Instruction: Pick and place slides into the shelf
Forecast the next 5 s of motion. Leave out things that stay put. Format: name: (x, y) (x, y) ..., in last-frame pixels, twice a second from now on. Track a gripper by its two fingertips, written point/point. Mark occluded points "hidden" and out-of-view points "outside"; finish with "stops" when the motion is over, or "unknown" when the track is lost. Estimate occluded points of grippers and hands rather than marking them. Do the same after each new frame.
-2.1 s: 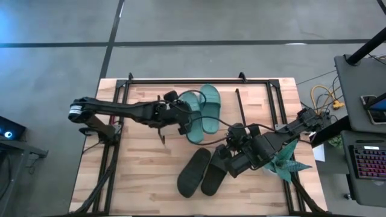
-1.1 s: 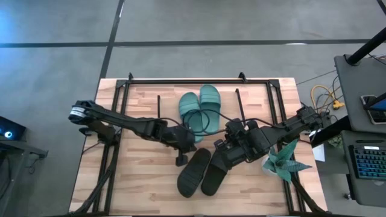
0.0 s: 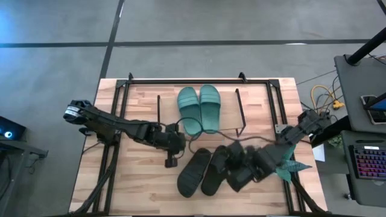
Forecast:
black slide sandal: (193, 173) (193, 173) (193, 173) (193, 173) (184, 167) (179, 163) (179, 162) (178, 162) (171, 164) stops
robot's left gripper: (184, 148)/(184, 148) (174, 162)/(174, 162) (177, 174)/(177, 174) (185, 180)/(185, 180) (178, 178)/(178, 178) (164, 166)/(164, 166) (177, 165)/(177, 165) (176, 167)/(176, 167) (169, 165)/(169, 165) (168, 157)/(168, 157) (166, 163)/(166, 163)
robot's right gripper: (226, 159)/(226, 159) (207, 185)/(208, 185) (207, 188)/(211, 186) (221, 182)/(224, 180) (223, 182)/(225, 180) (224, 181)/(226, 180) (225, 180)/(227, 179) stops

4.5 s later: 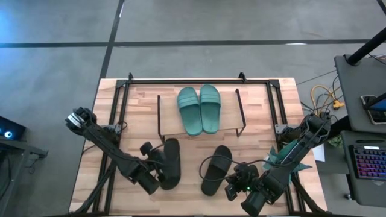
black slide sandal: (171, 164) (171, 166) (179, 182) stops
robot's left gripper: (168, 157)/(168, 157) (166, 163)/(166, 163) (177, 182)/(177, 182) (169, 180)/(169, 180) (175, 179)/(176, 182) (178, 182)/(180, 186) (180, 181)/(181, 184) (181, 182)/(181, 182) (176, 187)/(176, 187) (179, 177)/(179, 177) (180, 174)/(180, 174)

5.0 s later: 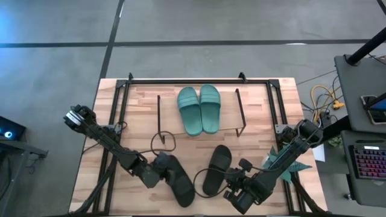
black slide sandal: (179, 181) (179, 181) (179, 181) (179, 181) (179, 181) (179, 181) (179, 181) (179, 181) (180, 182) (175, 179) (175, 173)
robot's left gripper: (180, 174)/(180, 174) (178, 176)/(178, 176) (176, 166)/(176, 166) (177, 167)/(177, 167) (181, 181)/(181, 182) (179, 177)/(180, 182) (178, 179)/(179, 185) (180, 182)/(182, 188) (181, 190)/(182, 192) (183, 187)/(183, 188) (182, 167)/(182, 167)
robot's right gripper: (226, 178)/(228, 174) (226, 178)/(228, 174) (227, 179)/(229, 175) (225, 185)/(227, 181) stops

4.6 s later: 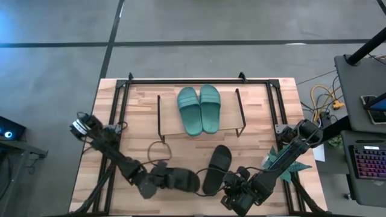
black slide sandal: (174, 178) (175, 171) (176, 164) (175, 162) (174, 163) (173, 164) (173, 164) (173, 164) (176, 165) (182, 166) (188, 168)
robot's left gripper: (182, 182)/(182, 182) (182, 164)/(182, 164) (184, 161)/(185, 160) (182, 167)/(187, 166) (175, 165)/(181, 166) (159, 153)/(166, 155) (150, 148)/(152, 149) (155, 149)/(156, 149) (162, 159)/(162, 159) (179, 177)/(180, 178) (180, 172)/(181, 173)
robot's right gripper: (224, 188)/(226, 185) (224, 187)/(226, 184) (224, 187)/(226, 184) (224, 187)/(226, 184) (224, 186)/(226, 183) (225, 186)/(226, 183) (224, 184)/(226, 182) (224, 184)/(226, 182) (224, 184)/(226, 182) (224, 184)/(226, 182) (231, 178)/(233, 177)

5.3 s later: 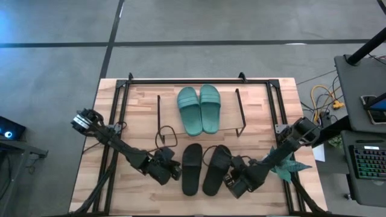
black slide sandal: (192, 169) (192, 169) (191, 169) (191, 169) (191, 169) (191, 169) (191, 169) (189, 156) (187, 145) (186, 140) (186, 140)
robot's left gripper: (181, 164)/(181, 164) (181, 160)/(182, 160) (181, 159)/(182, 160) (182, 159)/(182, 160) (180, 159)/(181, 159) (183, 189)/(183, 190) (190, 207)/(190, 207) (196, 192)/(196, 192) (195, 170)/(196, 170) (187, 177)/(187, 178) (182, 183)/(182, 184)
robot's right gripper: (235, 171)/(237, 170) (229, 165)/(231, 164) (222, 163)/(224, 161) (223, 160)/(224, 159) (227, 160)/(228, 159) (229, 181)/(230, 179) (229, 183)/(231, 182) (228, 182)/(230, 181) (228, 181)/(230, 180) (223, 194)/(225, 193) (217, 200)/(218, 198)

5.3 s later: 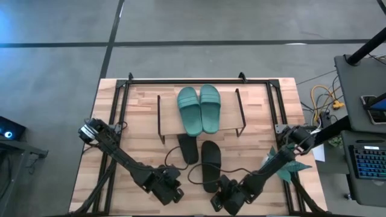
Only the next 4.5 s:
black slide sandal: (210, 167) (208, 153) (207, 142) stops
robot's left gripper: (181, 184)/(182, 185) (181, 184)/(182, 185) (182, 183)/(183, 184) (191, 169)/(191, 170) (193, 159)/(194, 160) (186, 158)/(187, 159) (186, 158)/(187, 159) (188, 159)/(188, 159) (188, 159)/(189, 159) (187, 162)/(188, 162)
robot's right gripper: (214, 198)/(215, 197) (213, 178)/(213, 178) (212, 166)/(212, 166) (214, 172)/(214, 172) (220, 171)/(220, 171) (220, 170)/(220, 170) (219, 169)/(219, 169) (212, 163)/(212, 163) (211, 162)/(211, 162) (209, 161)/(209, 161)

